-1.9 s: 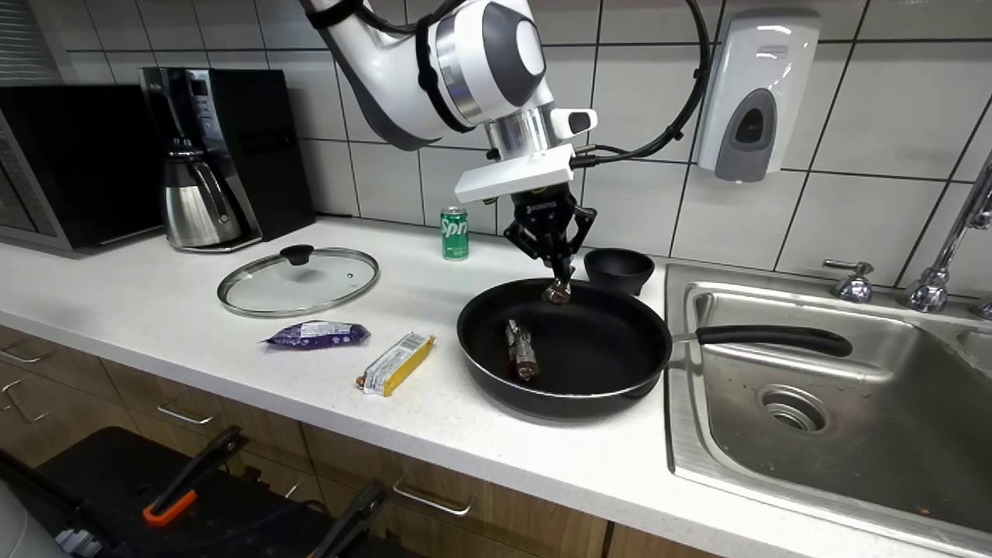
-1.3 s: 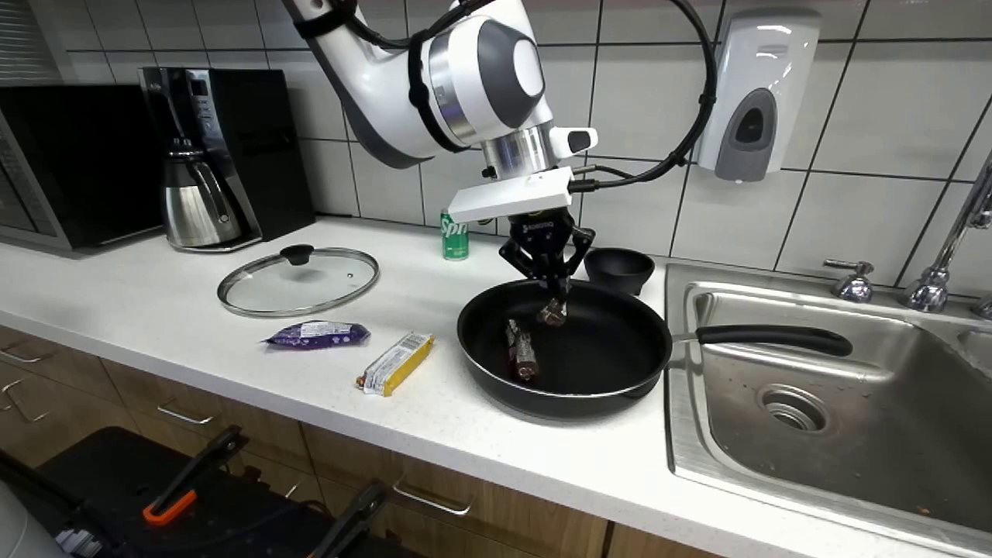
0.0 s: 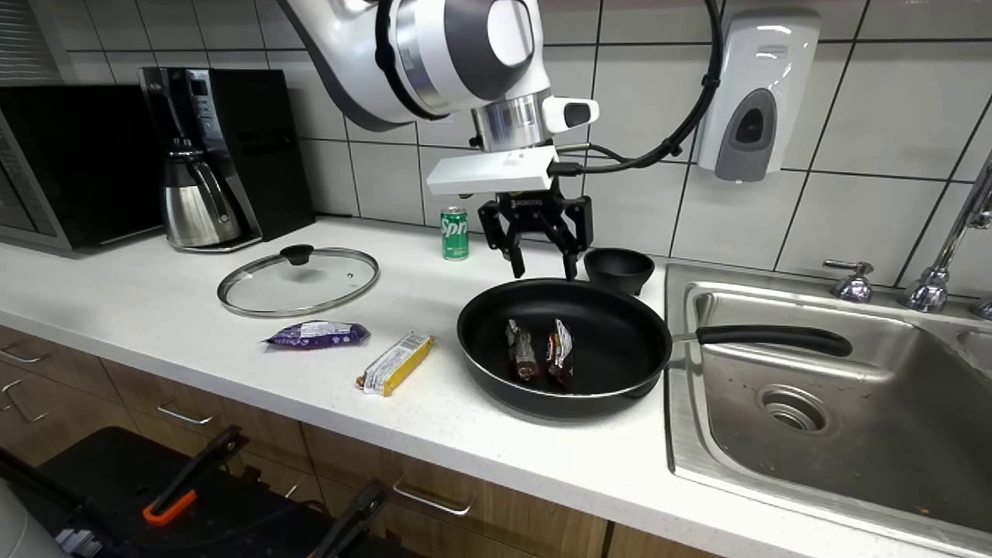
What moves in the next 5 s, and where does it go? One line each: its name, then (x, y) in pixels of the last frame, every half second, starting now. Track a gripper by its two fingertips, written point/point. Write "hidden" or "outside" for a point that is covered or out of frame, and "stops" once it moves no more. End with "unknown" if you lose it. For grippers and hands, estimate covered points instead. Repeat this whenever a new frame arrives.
gripper: (570, 278)/(522, 277) (508, 257)/(455, 247) (468, 271)/(414, 257) (451, 296)/(396, 281) (447, 328)/(391, 318) (435, 341)/(379, 332) (437, 342)/(381, 334) (436, 342)/(380, 334) (423, 345)/(365, 337) (423, 349)/(363, 345) (429, 348)/(370, 344)

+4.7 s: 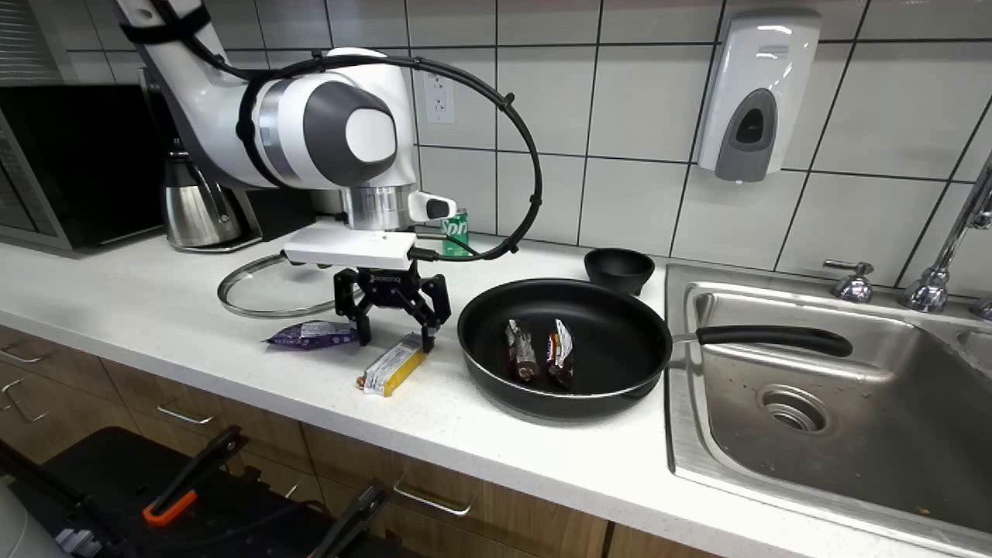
yellow and silver snack bar: (395, 364) (395, 364) (394, 364) (392, 363) (395, 351) (411, 333) (435, 311) (476, 305) (537, 316) (573, 329) (581, 343)
gripper: (426, 349)/(367, 344) (428, 351)/(369, 346) (422, 357)/(364, 352) (410, 359)/(383, 357) (413, 351)/(388, 349) (424, 315)/(397, 315) (453, 301)/(422, 302) (474, 288)/(441, 289) (548, 308)/(515, 308) (599, 317)/(568, 318) (611, 327)/(582, 329)

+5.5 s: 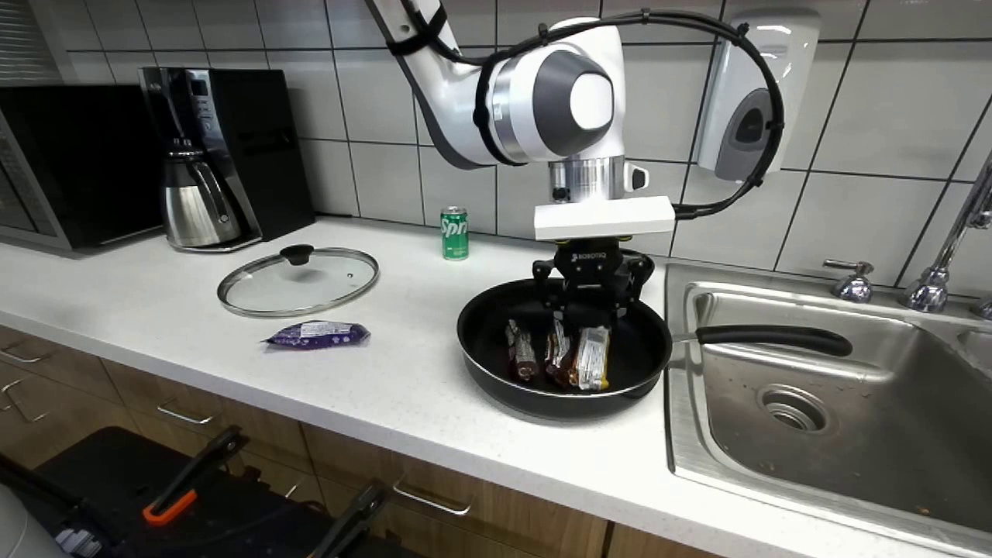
gripper: (611, 333)/(569, 336) (617, 305)/(551, 311) (550, 279)/(486, 282) (480, 295)/(420, 287) (473, 299)/(414, 290) (466, 298)/(408, 287) (405, 294)/(360, 275) (364, 299)/(327, 278) (364, 299)/(327, 278) (359, 317)/(332, 297) (346, 326)/(330, 304)

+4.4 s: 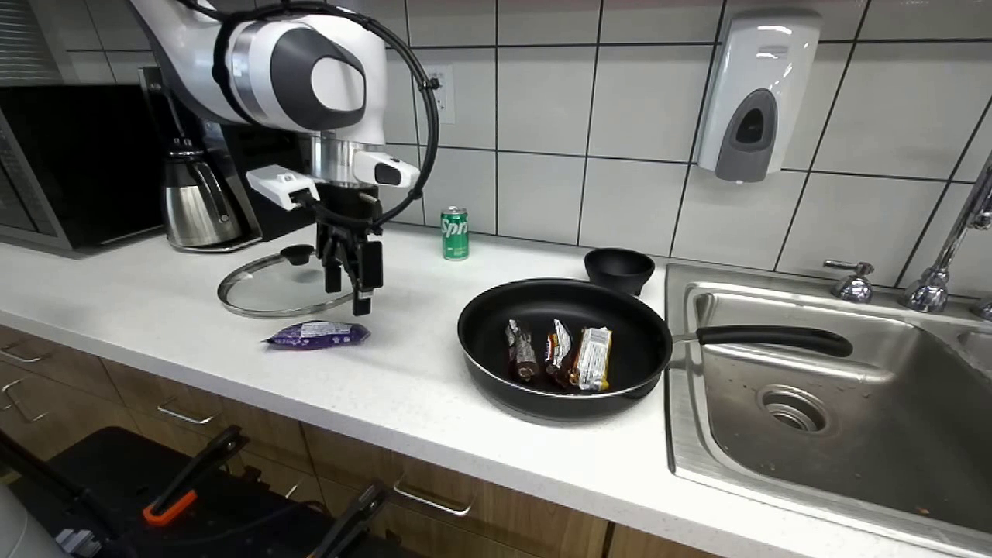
purple snack bar: (318, 335) (318, 335) (318, 335) (318, 335) (320, 334) (327, 329) (351, 304) (400, 293) (458, 289) (514, 285) (560, 285)
gripper: (363, 312)/(333, 292) (347, 325)/(329, 303) (338, 336)/(329, 313) (334, 351)/(330, 328) (333, 347)/(331, 337) (338, 341)/(337, 336) (360, 312)/(358, 308) (421, 291)/(419, 286) (475, 292)/(474, 286) (527, 300)/(525, 294) (575, 300)/(572, 293)

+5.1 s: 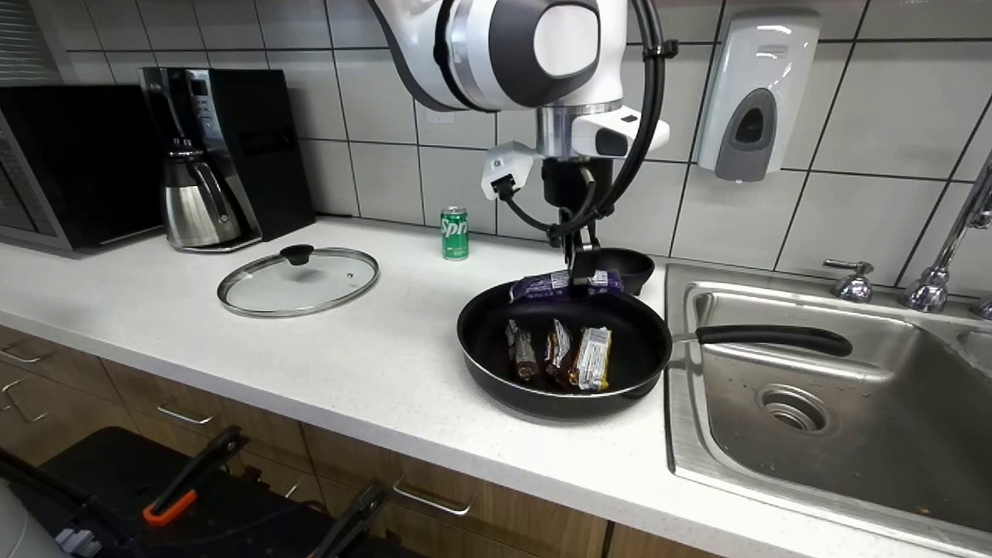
purple snack bar: (566, 285) (574, 292) (566, 304) (556, 315) stops
gripper: (579, 299)/(576, 292) (586, 305)/(583, 299) (571, 310)/(568, 305) (577, 296)/(563, 280) (545, 262)/(519, 240) (472, 239)/(438, 219) (419, 226)/(381, 210) (411, 227)/(373, 213) (398, 215)/(359, 202) (369, 203)/(329, 192) (355, 212)/(316, 201)

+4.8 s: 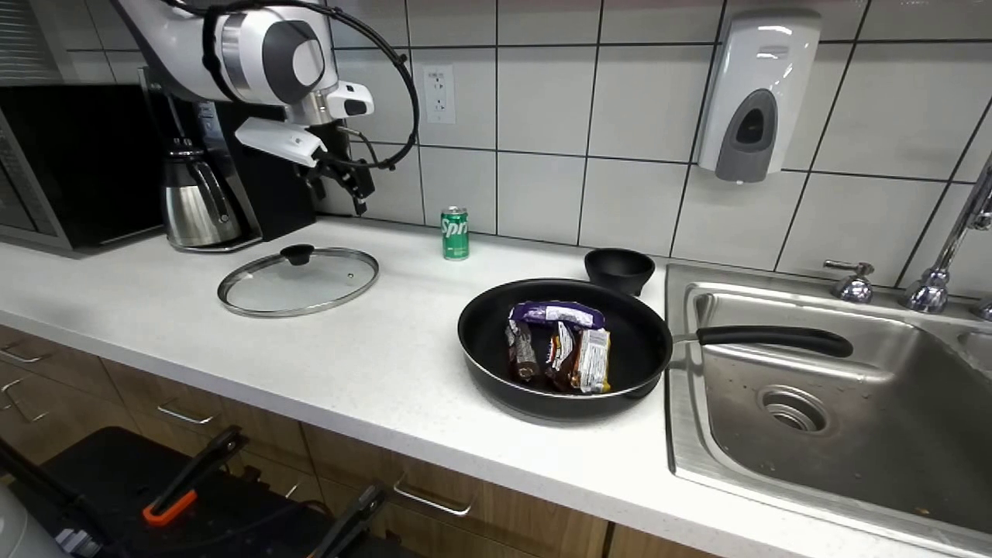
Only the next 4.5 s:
gripper: (361, 211)/(322, 200) (334, 207)/(293, 197) (312, 219)/(269, 210) (321, 233)/(279, 226) (317, 241)/(274, 233) (318, 257)/(275, 250) stops

